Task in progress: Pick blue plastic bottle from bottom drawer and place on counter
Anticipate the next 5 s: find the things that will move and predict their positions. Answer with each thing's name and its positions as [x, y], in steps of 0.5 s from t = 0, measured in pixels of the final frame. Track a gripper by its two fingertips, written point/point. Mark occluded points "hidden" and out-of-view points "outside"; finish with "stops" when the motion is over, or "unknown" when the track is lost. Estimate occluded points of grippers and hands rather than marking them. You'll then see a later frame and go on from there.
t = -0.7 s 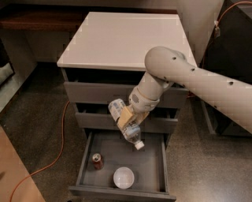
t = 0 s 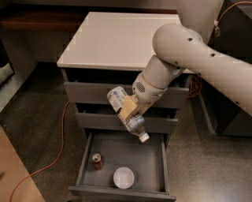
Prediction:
clear plastic bottle with blue label: [127, 112] [128, 100] [130, 88] [130, 76] [128, 65] [127, 57] [126, 54] [124, 49] [120, 43] [120, 45] [121, 48]
robot gripper: [122, 120]/[136, 119] [124, 107]/[138, 106] [126, 94]/[140, 93] [127, 82]/[141, 81] [125, 71]/[140, 71] [123, 63]/[139, 63] [121, 59]/[137, 61] [119, 54]/[136, 56] [115, 47]/[131, 50] [115, 49]/[132, 52] [115, 51]/[132, 54]

